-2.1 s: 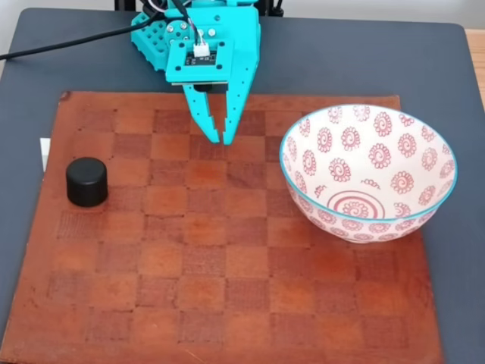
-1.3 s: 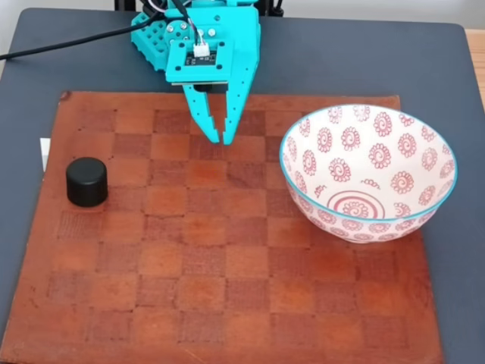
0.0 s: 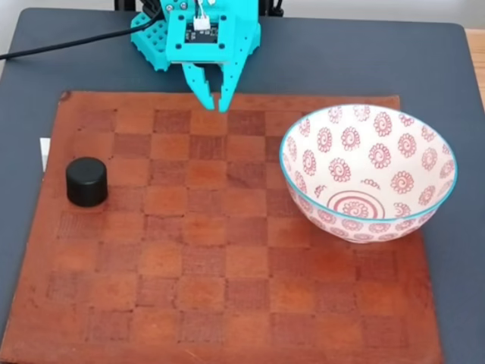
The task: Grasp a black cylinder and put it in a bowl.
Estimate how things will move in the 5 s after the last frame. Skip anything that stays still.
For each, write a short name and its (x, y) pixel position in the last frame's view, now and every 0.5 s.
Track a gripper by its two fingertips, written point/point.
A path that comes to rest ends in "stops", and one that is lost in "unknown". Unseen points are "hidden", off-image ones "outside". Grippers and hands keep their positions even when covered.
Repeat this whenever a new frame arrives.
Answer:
black cylinder: (86, 182) (86, 182) (86, 182) (86, 182) (86, 182) (86, 182) (91, 181) (97, 180) hidden hidden (199, 81)
turquoise gripper: (211, 108)/(223, 111) (174, 112)/(187, 114) (130, 119)/(154, 121) (61, 144)/(131, 145) (42, 164)/(127, 165) (42, 179)/(126, 179) (54, 189)/(121, 187) (75, 190)/(118, 187) (81, 176)/(122, 172) (99, 123)/(142, 121) (174, 92)/(221, 87)

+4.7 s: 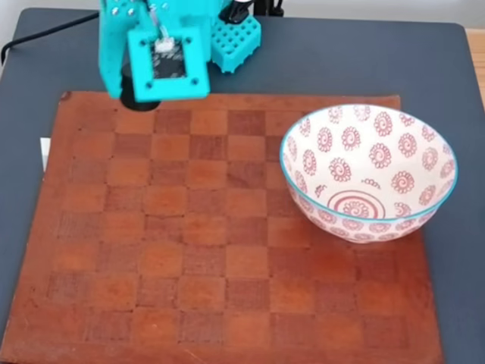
black cylinder: (140, 86) (239, 77) (297, 103) (356, 130) (363, 176) (359, 201) stops
turquoise gripper: (115, 96)/(159, 94) (213, 89)/(261, 82) (272, 117)/(320, 107) (331, 144)/(379, 132) (345, 154)/(398, 141) (328, 128)/(366, 121) (281, 106)/(304, 104) (221, 98)/(241, 98) (196, 114)/(214, 115) (187, 126)/(205, 127) (189, 131)/(207, 132)

